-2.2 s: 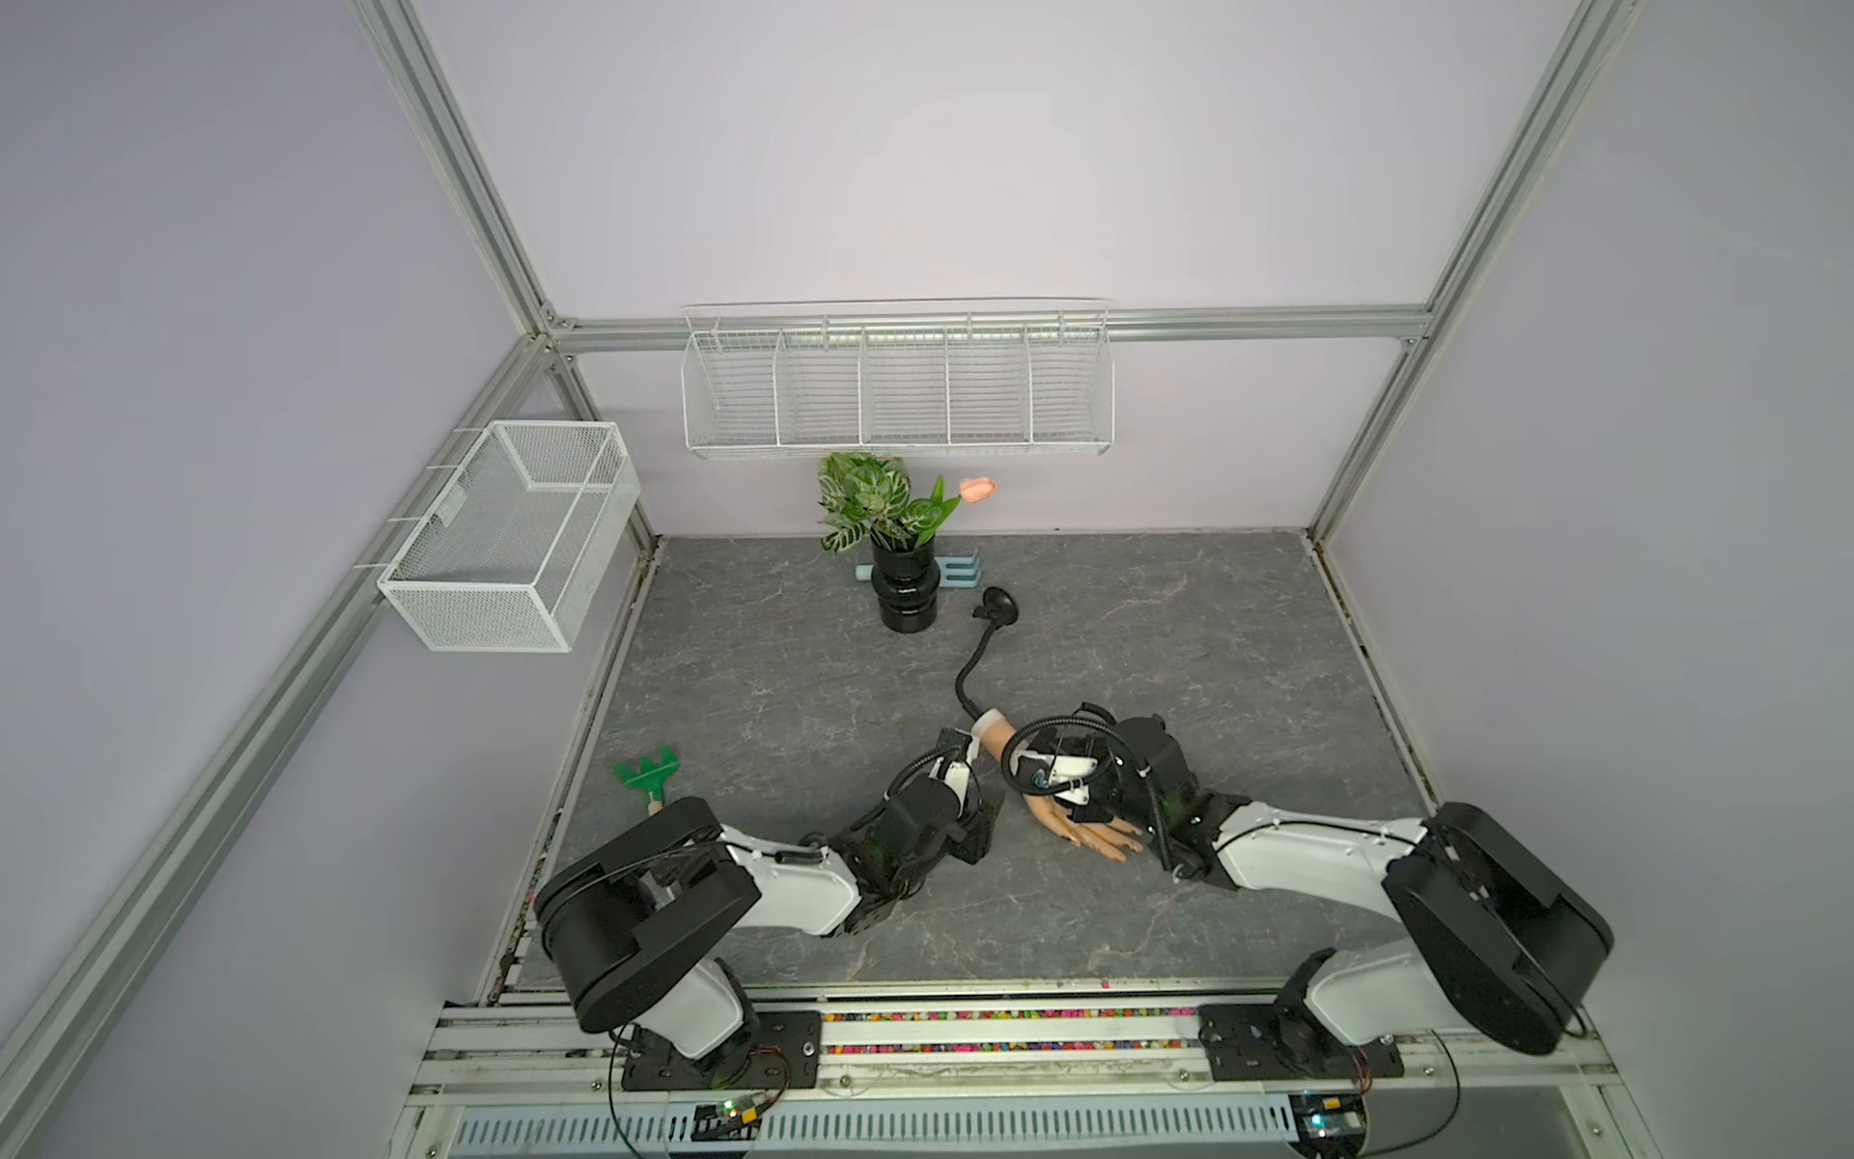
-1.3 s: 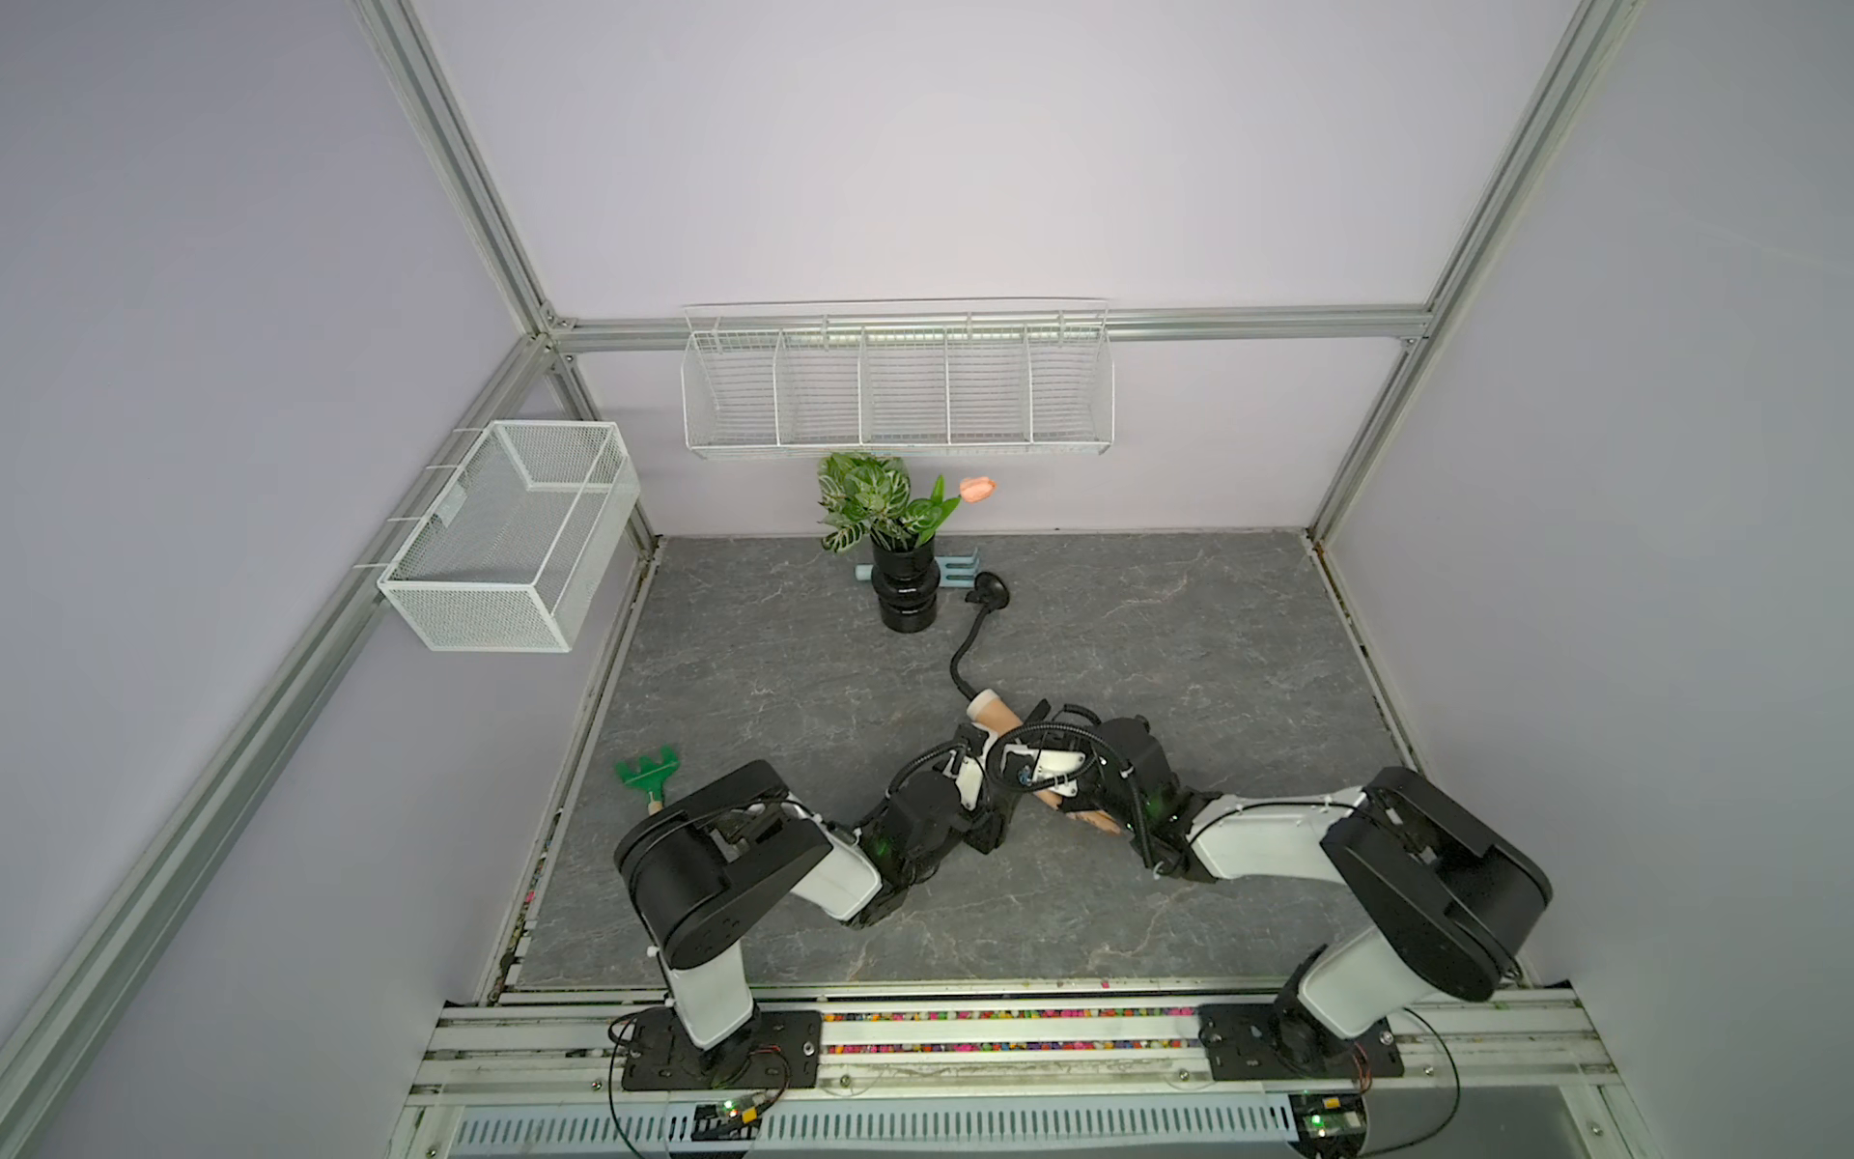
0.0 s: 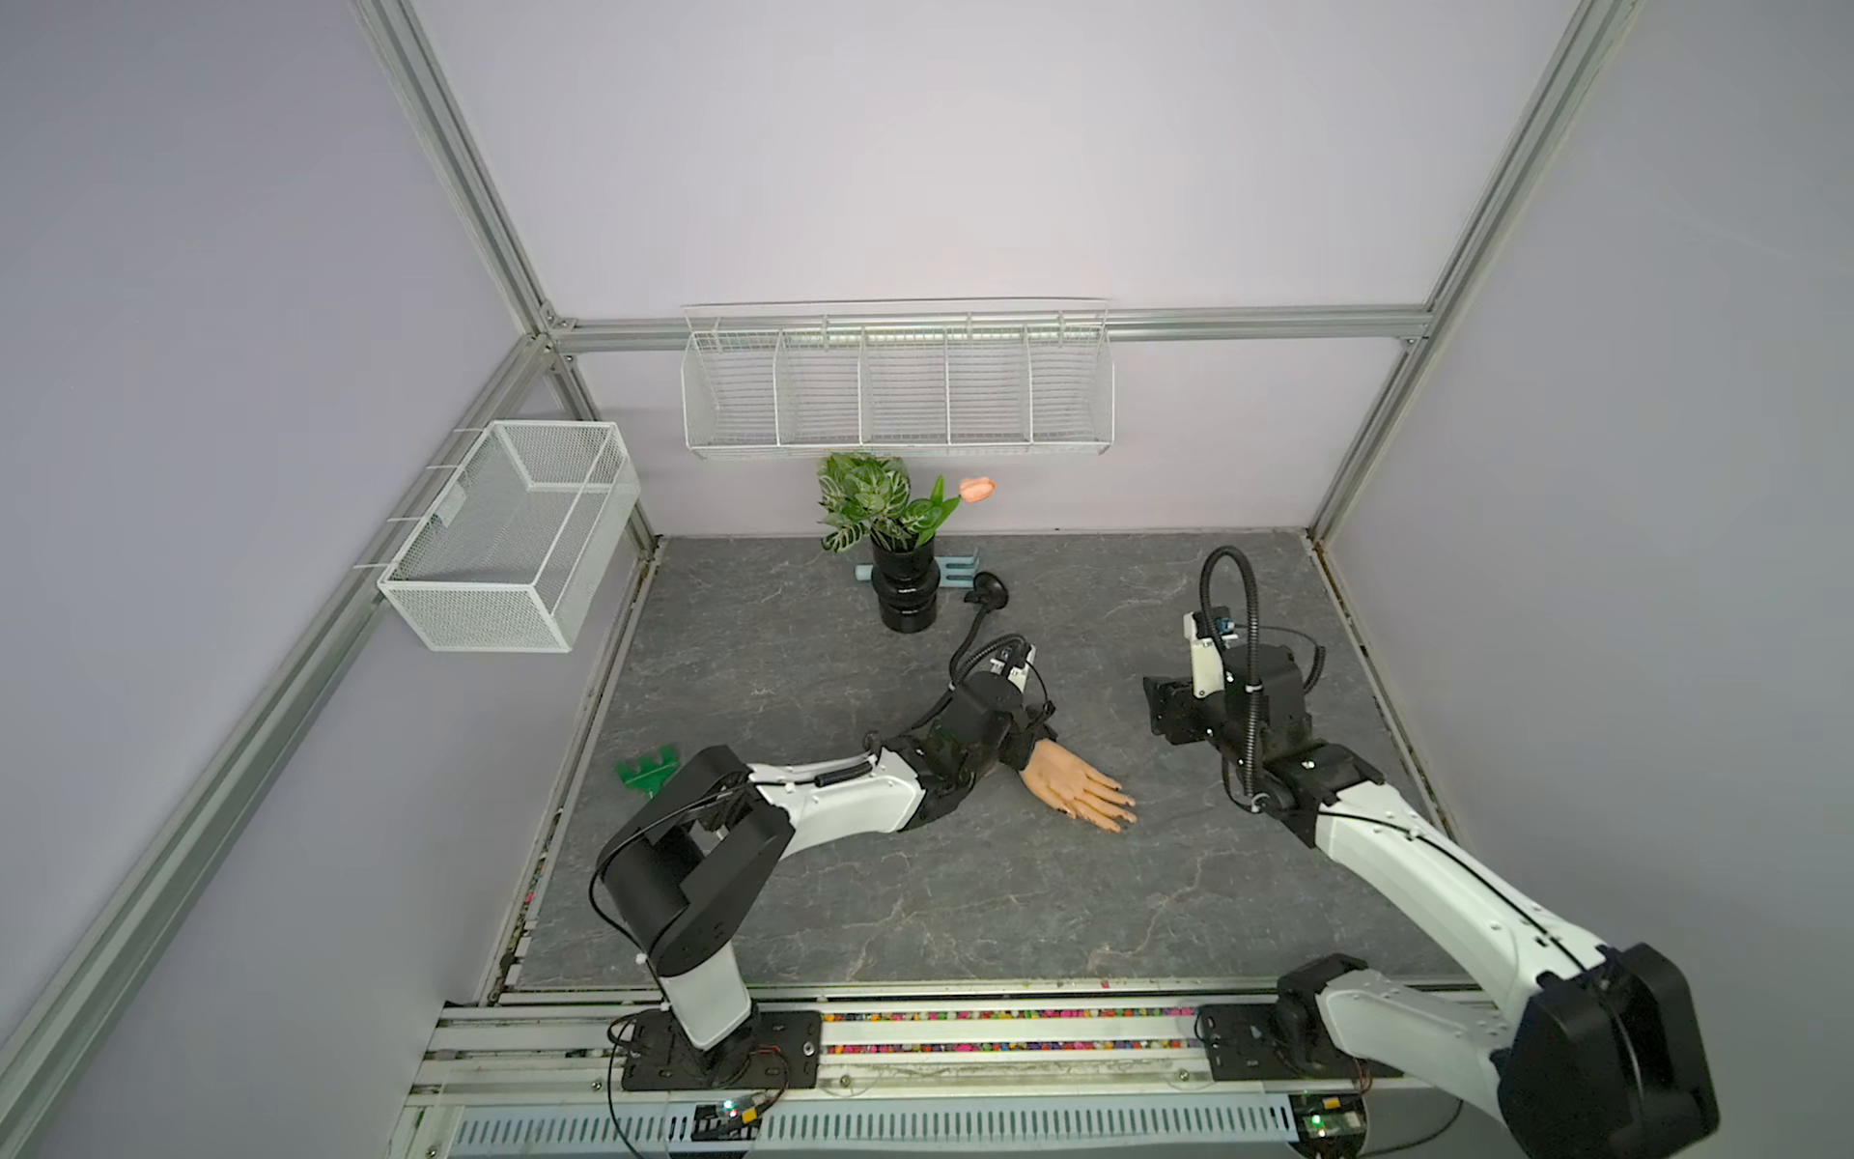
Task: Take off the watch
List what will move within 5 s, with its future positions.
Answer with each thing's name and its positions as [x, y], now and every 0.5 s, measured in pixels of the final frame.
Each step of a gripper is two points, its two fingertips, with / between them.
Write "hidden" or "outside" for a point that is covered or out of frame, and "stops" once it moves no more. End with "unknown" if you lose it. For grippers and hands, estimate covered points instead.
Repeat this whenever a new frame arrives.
black wristwatch: [1025, 750] hidden hidden [968, 794] [946, 794] [939, 799] [938, 786] [952, 782] [967, 780] [980, 782] [988, 778]
mannequin hand on gooseneck stand: [1028, 742] [1028, 742] [1004, 768] [983, 782] [960, 790] [954, 799] [948, 797] [962, 794] [979, 791] [994, 795] [1003, 789]
robot's left gripper: [1005, 694]/[1041, 709] [1009, 699]/[1068, 725] [1005, 727]/[1009, 728] [974, 751]/[978, 753] [946, 763]/[949, 764] [946, 766]/[949, 767] [945, 765]/[948, 765] [872, 742]/[938, 752] [885, 770]/[922, 789] [933, 759]/[959, 778] [941, 763]/[968, 787]
robot's right gripper: [1145, 681]/[1199, 674] [1137, 695]/[1191, 687] [1110, 726]/[1156, 695] [1007, 801]/[1021, 746] [972, 805]/[986, 756] [955, 818]/[964, 776] [947, 805]/[950, 786] [954, 801]/[957, 788] [972, 792]/[976, 782] [984, 793]/[987, 786] [991, 788]/[993, 782]

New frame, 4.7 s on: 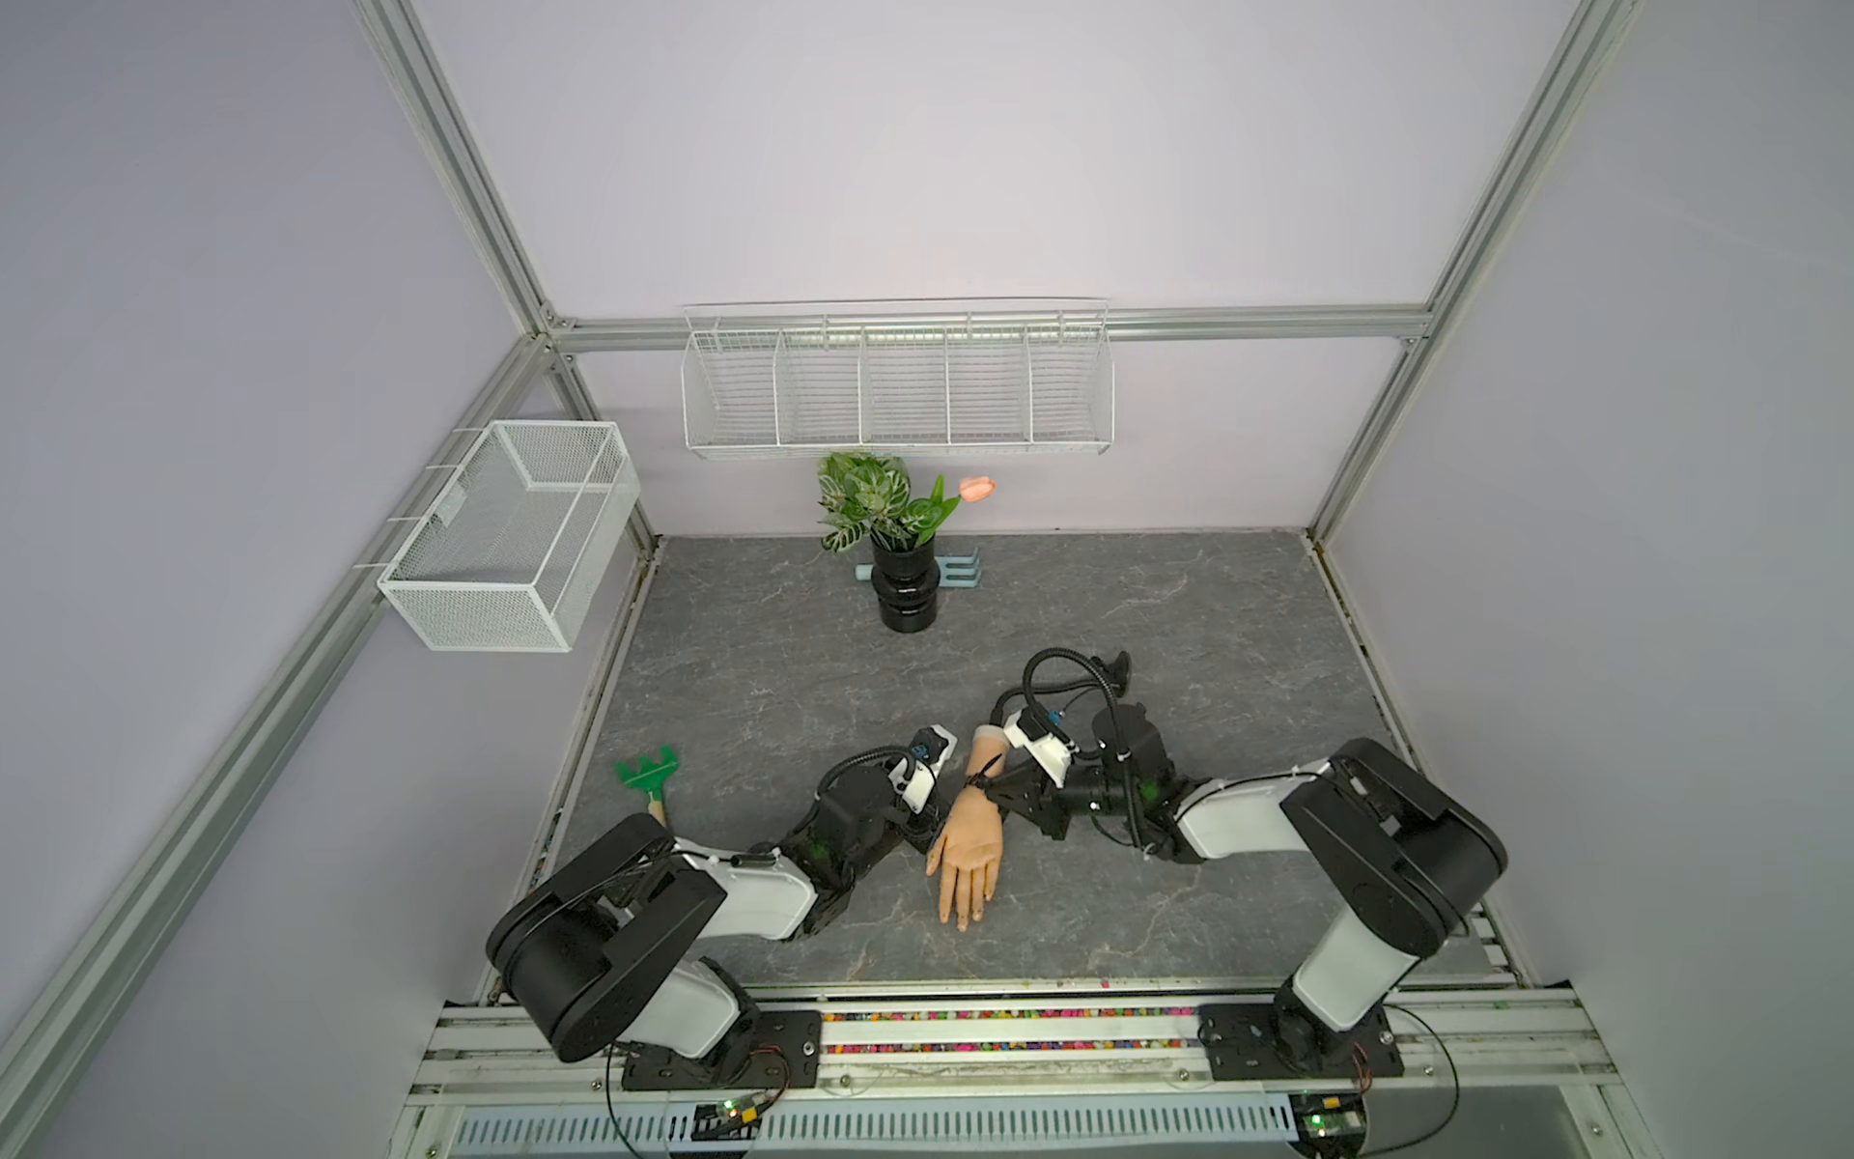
black wristwatch: [982, 782] [994, 774] [997, 777] [1005, 768] [1014, 768] [1016, 765] [1019, 763] [1017, 765] [1017, 768] [1023, 759] [1035, 771]
mannequin hand on gooseneck stand: [997, 797] [1008, 782] [1011, 779] [1023, 762] [1037, 756] [1039, 754] [1042, 751] [1043, 750] [1043, 753] [1049, 748] [1070, 752]
robot's left gripper: [939, 760]/[967, 784] [947, 783]/[973, 808] [953, 760]/[982, 787] [968, 748]/[993, 772] [976, 748]/[998, 768] [977, 748]/[999, 769] [978, 749]/[1000, 770] [979, 749]/[1001, 770] [982, 751]/[1001, 769] [994, 749]/[1009, 761] [1001, 741]/[1015, 752]
robot's right gripper: [986, 793]/[989, 786] [996, 780]/[999, 775] [995, 782]/[998, 778] [999, 770]/[1000, 767] [1010, 766]/[1012, 764] [999, 770]/[1015, 763] [1014, 762]/[1033, 758] [994, 762]/[1002, 762] [1000, 761]/[1001, 761] [1006, 750]/[1007, 750] [1018, 766]/[1019, 765]

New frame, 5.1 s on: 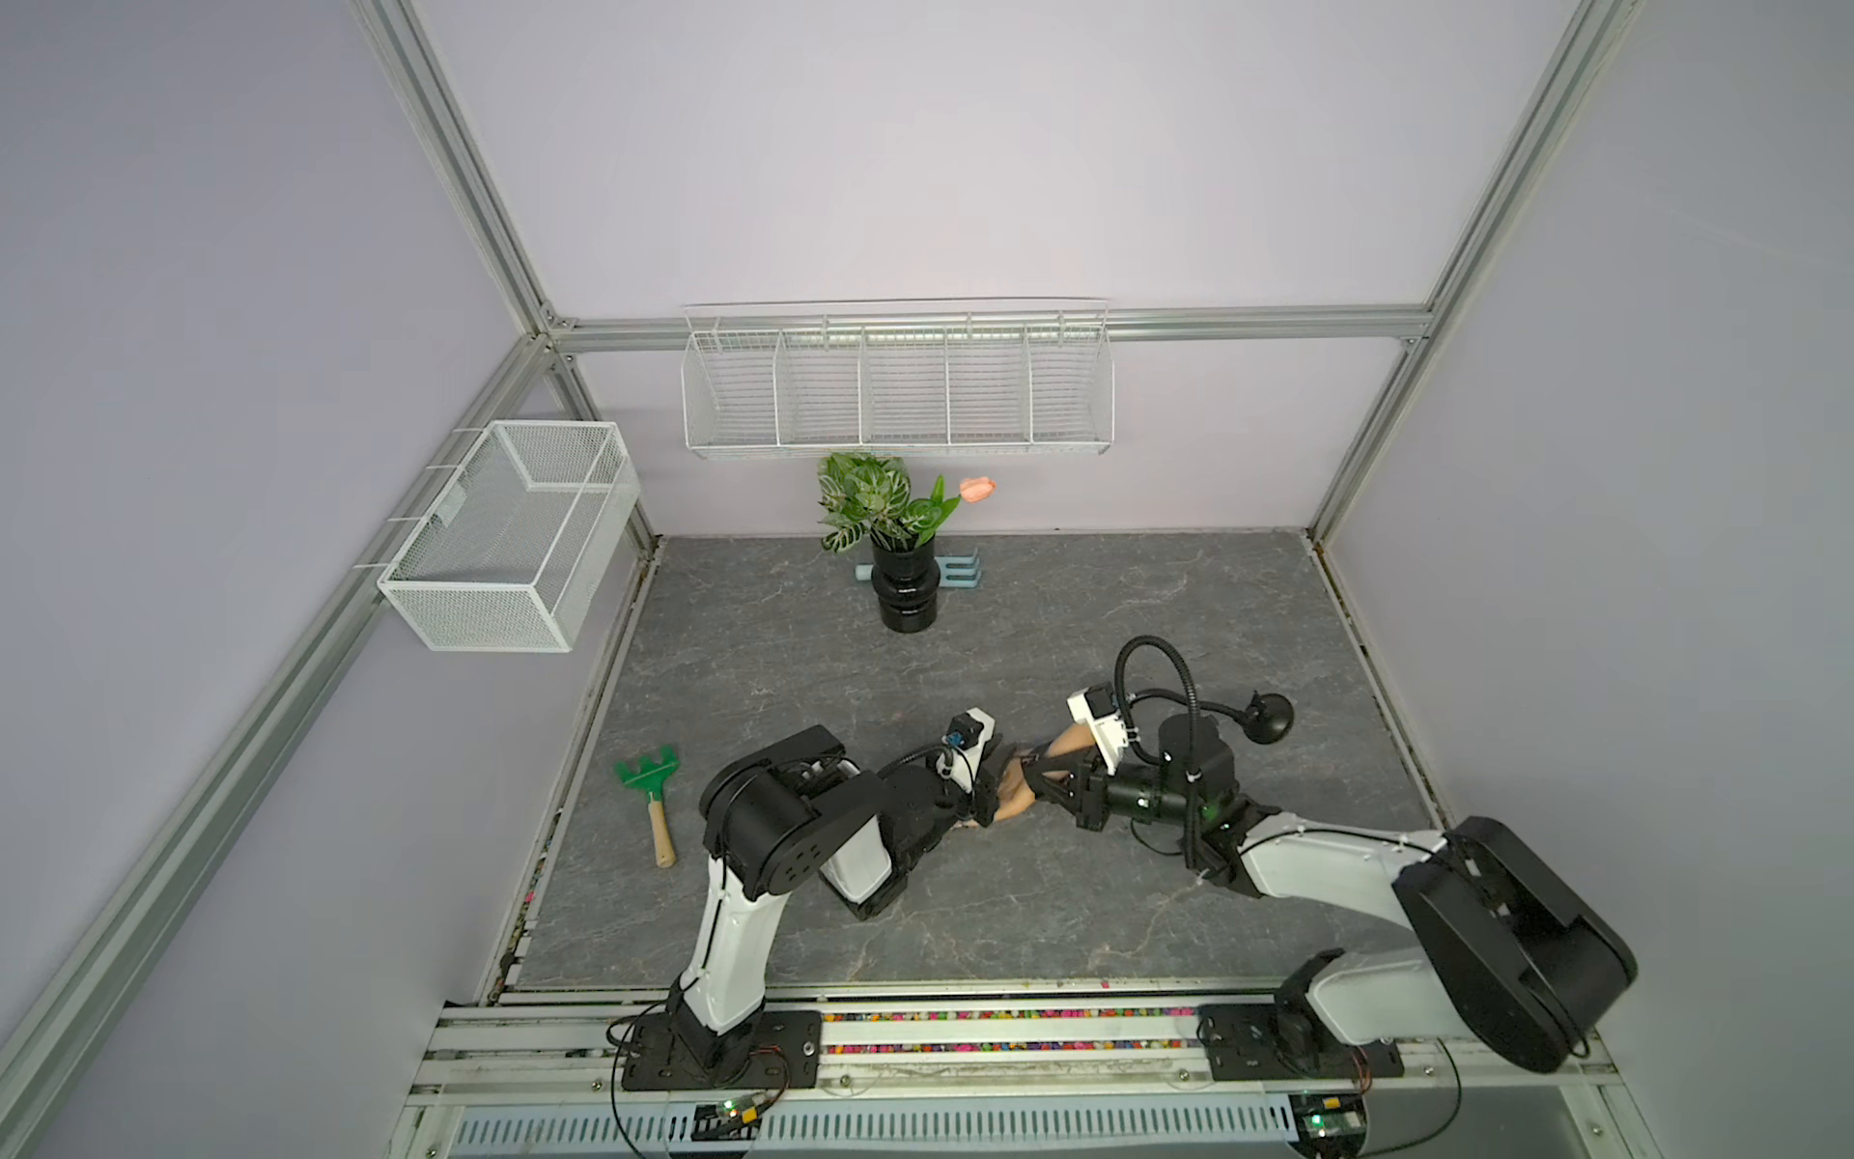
black wristwatch: [1037, 774] [1045, 794] [1028, 788] hidden [1060, 774] [1071, 779] [1070, 790] [1046, 798] [1019, 803] [1000, 802] [995, 801]
mannequin hand on gooseneck stand: [1075, 753] [1071, 790] [1066, 779] [1066, 745] [1078, 762] hidden hidden hidden [1061, 817] [1046, 833] [1038, 837]
robot's left gripper: [1001, 741]/[1015, 751] [970, 731]/[1005, 755] [920, 713]/[962, 722] [998, 732]/[1055, 717] [995, 733]/[1042, 712] [1005, 738]/[1050, 724] [1030, 749]/[1043, 746] [1018, 747]/[1023, 749] [1016, 776]/[1020, 779] [985, 769]/[990, 771] [985, 770]/[990, 772]
robot's right gripper: [1022, 772]/[1023, 771] [1032, 784]/[1033, 782] [1016, 758]/[1066, 744] [1126, 690]/[1193, 703] [1140, 718]/[1197, 737] [1174, 720]/[1224, 753] [1186, 728]/[1233, 765] [1175, 701]/[1227, 711] [1089, 744]/[1114, 710] [1020, 794]/[1038, 759] [1009, 794]/[1028, 756]

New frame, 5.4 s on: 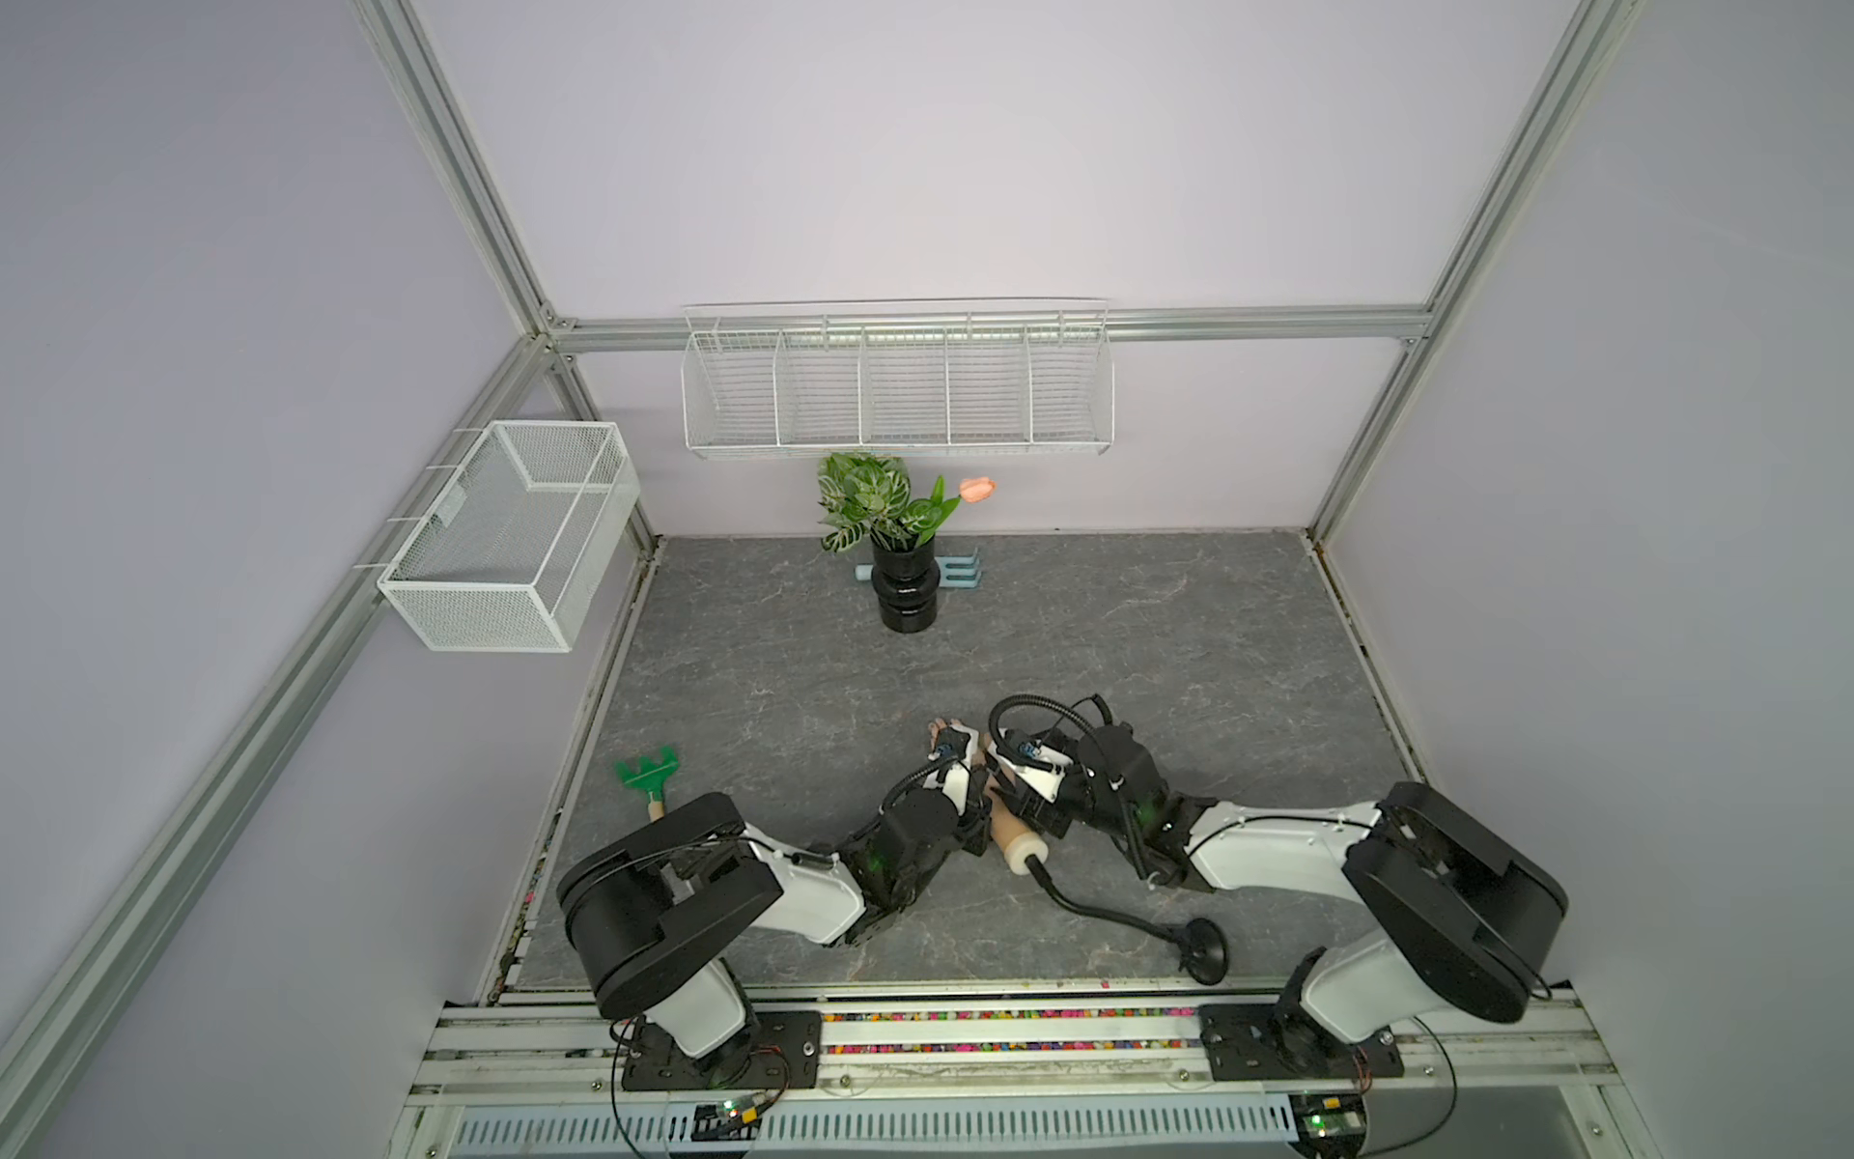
black wristwatch: [991, 800] [991, 803] [994, 803] [1000, 803] [1003, 806] [1005, 805] [1005, 803] [1003, 803] [1007, 802] [998, 788] [988, 760]
robot's left gripper: [984, 770]/[988, 771] [982, 771]/[986, 772] [981, 767]/[986, 768] [984, 770]/[989, 771] [997, 773]/[1002, 775] [1008, 763]/[1012, 765] [1004, 761]/[1009, 762] [996, 760]/[1001, 761] [996, 759]/[1000, 759] [990, 757]/[994, 757] [976, 702]/[981, 702]
robot's right gripper: [993, 790]/[1018, 743] [1004, 770]/[1013, 756] [1006, 770]/[1008, 768] [1011, 776]/[1013, 774] [1016, 786]/[1019, 781] [1007, 787]/[1021, 764] [1013, 775]/[1023, 762] [1013, 771]/[1015, 768] [1018, 777]/[1020, 774] [1013, 776]/[1015, 774] [1001, 715]/[1003, 713]

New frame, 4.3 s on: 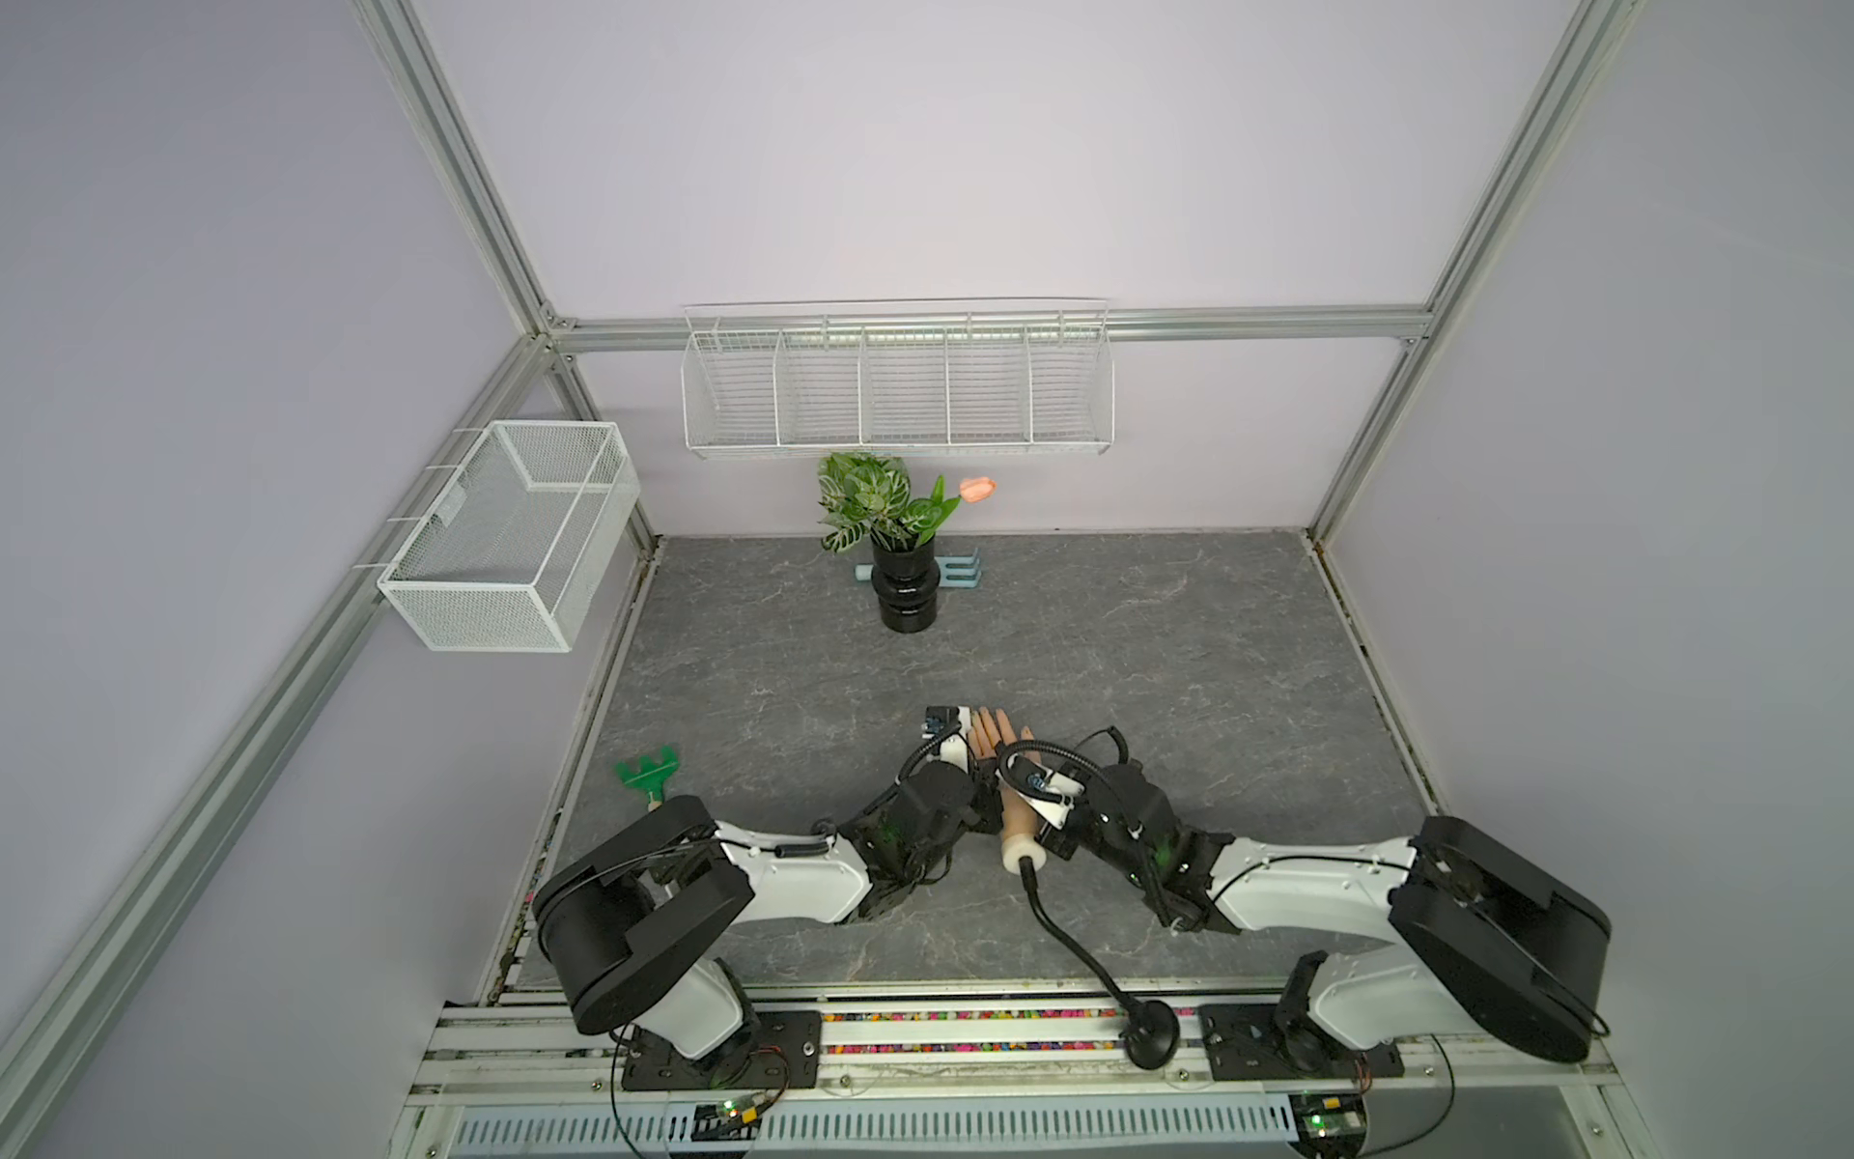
black wristwatch: [1002, 800] [992, 771] [979, 750] [973, 748] [971, 748] [965, 750] [957, 748] [925, 738] [911, 731] hidden hidden
mannequin hand on gooseneck stand: [1031, 858] [1020, 824] [1005, 803] [1002, 797] [1000, 797] [1002, 797] [997, 799] [949, 795] [928, 777] [891, 765] [873, 767]
robot's left gripper: [992, 759]/[996, 759] [984, 732]/[988, 732] [964, 713]/[968, 713] [962, 712]/[966, 712] [964, 712]/[967, 712] [961, 718]/[965, 717] [956, 718]/[959, 717] [911, 679]/[914, 677] [898, 674]/[902, 672] [846, 662]/[851, 661] [805, 641]/[810, 640]
robot's right gripper: [1016, 780]/[1018, 777] [1008, 748]/[1009, 746] [987, 729]/[990, 725] [977, 738]/[992, 714] [964, 732]/[978, 708] [973, 718]/[974, 715] [970, 729]/[971, 727] [976, 757]/[977, 754] [1000, 744]/[1029, 716] [1011, 727]/[1047, 703] [1022, 736]/[1060, 711]

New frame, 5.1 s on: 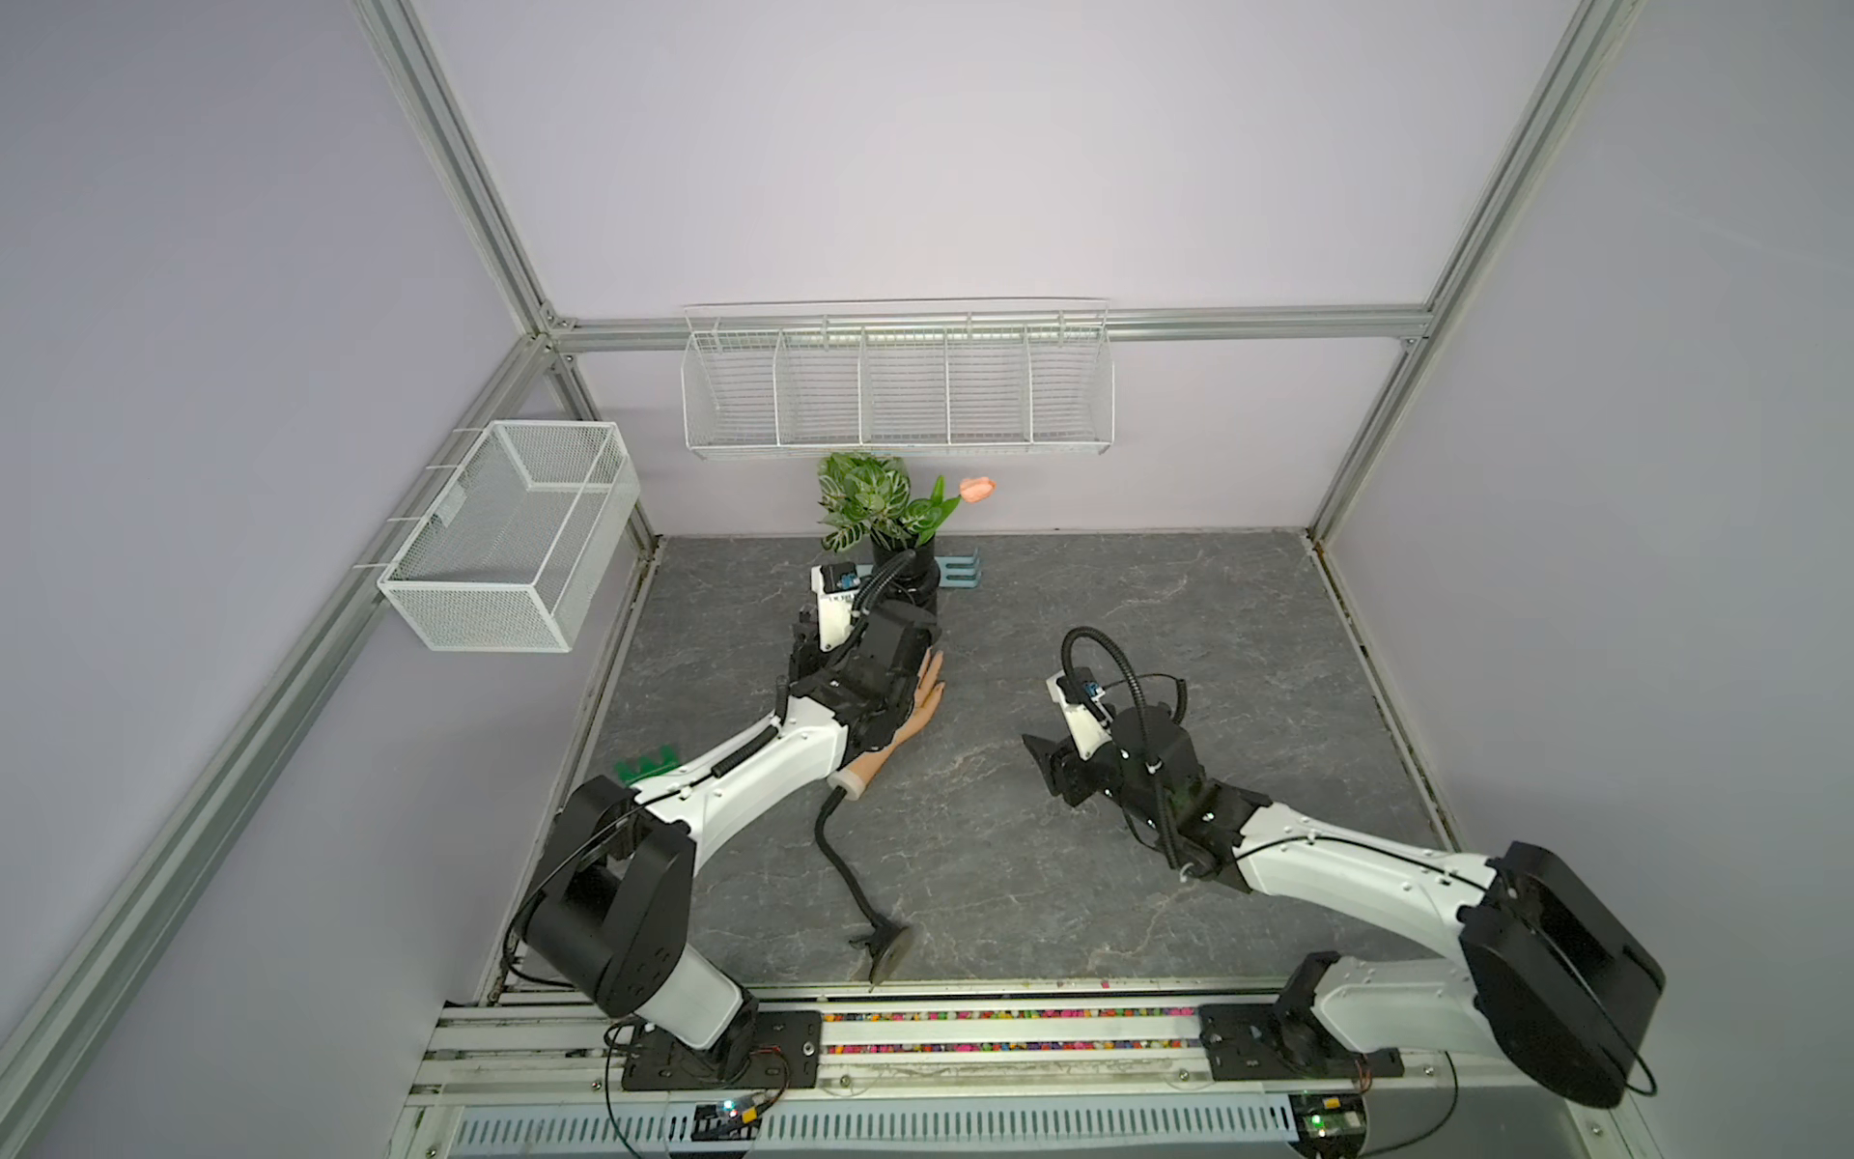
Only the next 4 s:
robot's left gripper: [796, 627]/[801, 626] [774, 648]/[779, 647] [780, 664]/[784, 662] [776, 689]/[798, 676] [780, 674]/[832, 652] [670, 723]/[748, 690] [653, 735]/[726, 706] [686, 687]/[756, 672] [693, 694]/[763, 679]
robot's right gripper: [1026, 738]/[1064, 713] [1024, 760]/[1069, 726] [1010, 784]/[1055, 741] [1021, 774]/[1069, 733] [1146, 704]/[1220, 694] [1256, 722]/[1330, 739] [1228, 690]/[1295, 697] stops

